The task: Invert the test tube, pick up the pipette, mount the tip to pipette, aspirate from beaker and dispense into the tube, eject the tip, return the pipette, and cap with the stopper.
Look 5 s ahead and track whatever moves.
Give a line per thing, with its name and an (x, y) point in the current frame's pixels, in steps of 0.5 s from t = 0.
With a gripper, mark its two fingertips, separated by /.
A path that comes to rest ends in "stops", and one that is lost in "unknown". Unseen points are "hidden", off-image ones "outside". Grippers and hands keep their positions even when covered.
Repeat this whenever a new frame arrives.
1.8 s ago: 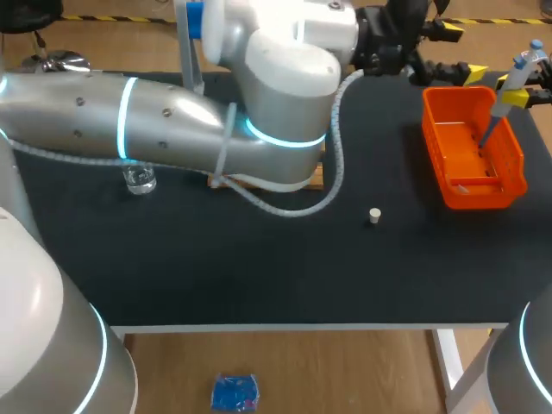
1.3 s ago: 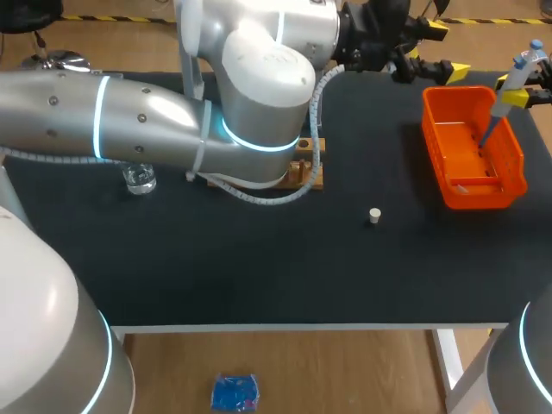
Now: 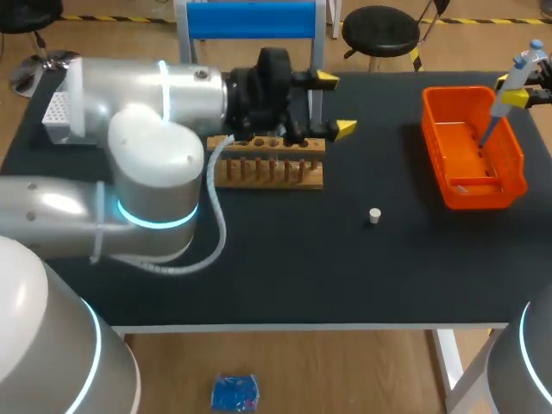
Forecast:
white and blue pipette: (513, 88) (513, 88) (513, 88) (513, 88) (513, 88) (513, 88) (513, 88) (482, 95) (440, 106) (399, 118) (361, 132)
robot's left gripper: (338, 85)/(355, 122) (322, 106)/(340, 143) (313, 110)/(329, 147) (302, 113)/(318, 148) (303, 111)/(318, 144) stops
robot's right gripper: (498, 95)/(494, 86) (498, 95)/(494, 86) (498, 95)/(494, 86) (498, 95)/(494, 86) (498, 95)/(494, 86) (498, 95)/(494, 86) (498, 95)/(494, 86) (473, 100)/(468, 91) (426, 118)/(422, 107) (380, 127)/(376, 116) (346, 142)/(342, 131)

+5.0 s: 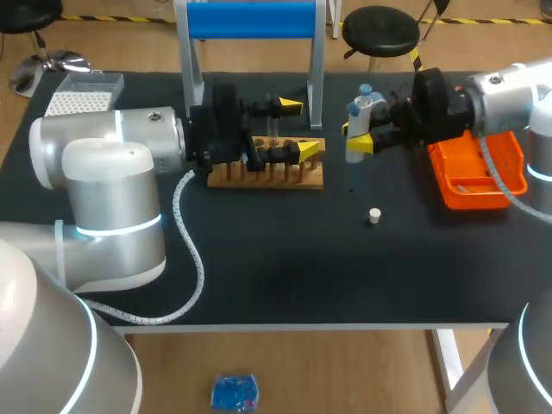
white and blue pipette: (359, 133) (332, 147) (317, 142) (311, 136) (309, 136) stops
robot's left gripper: (303, 109)/(318, 142) (303, 109)/(318, 143) (303, 109)/(318, 143) (303, 109)/(318, 143) (304, 109)/(318, 142) (308, 118)/(314, 132) stops
robot's right gripper: (345, 143)/(341, 133) (317, 158)/(313, 148) (301, 154)/(298, 143) (295, 148)/(292, 137) (291, 147)/(288, 136) (289, 147)/(287, 136) (288, 147)/(286, 136) (293, 161)/(285, 125) (338, 122)/(335, 85) (353, 59)/(361, 24) (319, 31)/outside

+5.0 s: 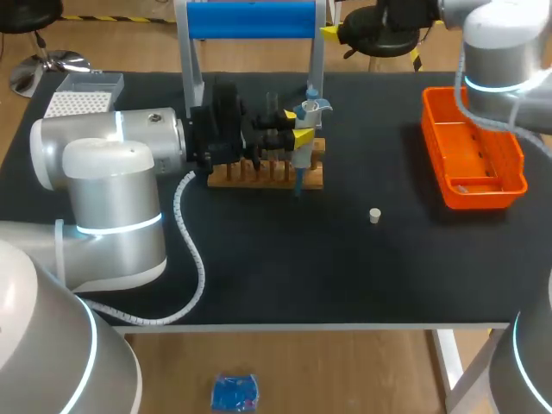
white and blue pipette: (304, 136) (304, 136) (298, 130) (292, 124) (243, 87) (194, 64) (186, 46) (194, 38) (202, 30) (207, 26) hidden
robot's left gripper: (309, 121)/(313, 130) (309, 121)/(313, 130) (309, 121)/(313, 130) (302, 115)/(306, 124) (242, 69)/(248, 77) (190, 46)/(197, 51) (182, 28)/(191, 31) (189, 15)/(199, 17) (203, 11)/(213, 12) (201, 8)/(212, 9) (200, 8)/(211, 9)
robot's right gripper: (319, 31)/outside (295, 29)/outside stops

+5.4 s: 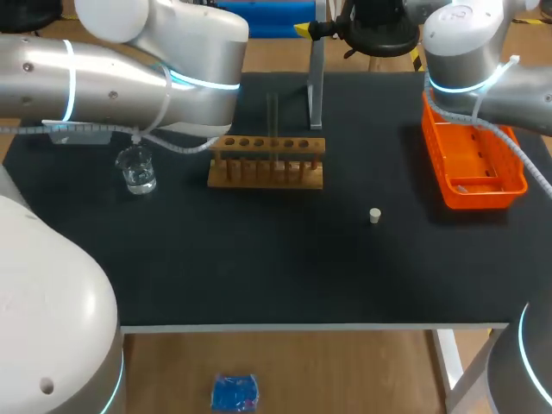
robot's left gripper: (200, 9)/(211, 10) (201, 9)/(212, 10) (203, 15)/(214, 15) (204, 18)/(214, 19) (206, 21)/(217, 22) (198, 24)/(228, 25) (194, 21)/(232, 22) (197, 7)/(237, 12) outside/(247, 7) (231, 5)/(256, 35) (220, 57)/(237, 87)

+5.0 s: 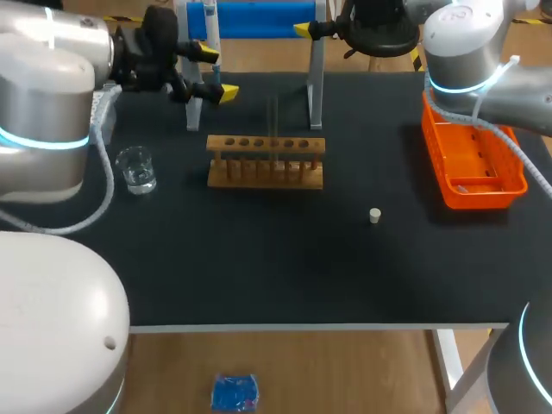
robot's left gripper: (220, 57)/(237, 87) (223, 86)/(245, 114) (231, 93)/(256, 119) (239, 94)/(264, 119) stops
robot's right gripper: (293, 29)/outside (293, 29)/outside (293, 29)/outside (293, 29)/outside (293, 29)/outside (293, 30)/outside (332, 81)/(340, 47) (398, 137)/(405, 102) (432, 196)/(436, 160) (407, 223)/(412, 188) (384, 228)/(390, 195)

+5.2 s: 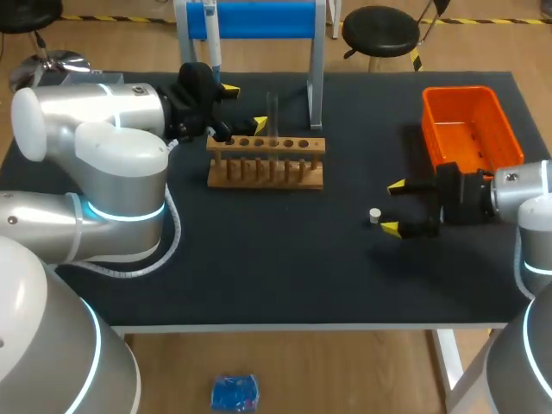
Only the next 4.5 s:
small white stopper: (374, 216) (374, 216) (374, 216) (374, 216) (374, 216) (374, 215) (374, 216) (370, 196) (362, 161) (354, 127)
robot's right gripper: (380, 226)/(386, 194) (371, 227)/(375, 195) (365, 224)/(370, 195) (364, 217)/(367, 203) (364, 218)/(366, 204) (364, 214)/(365, 208) (364, 217)/(365, 211) (364, 214)/(365, 208) (363, 187)/(364, 180) (349, 133)/(351, 126)

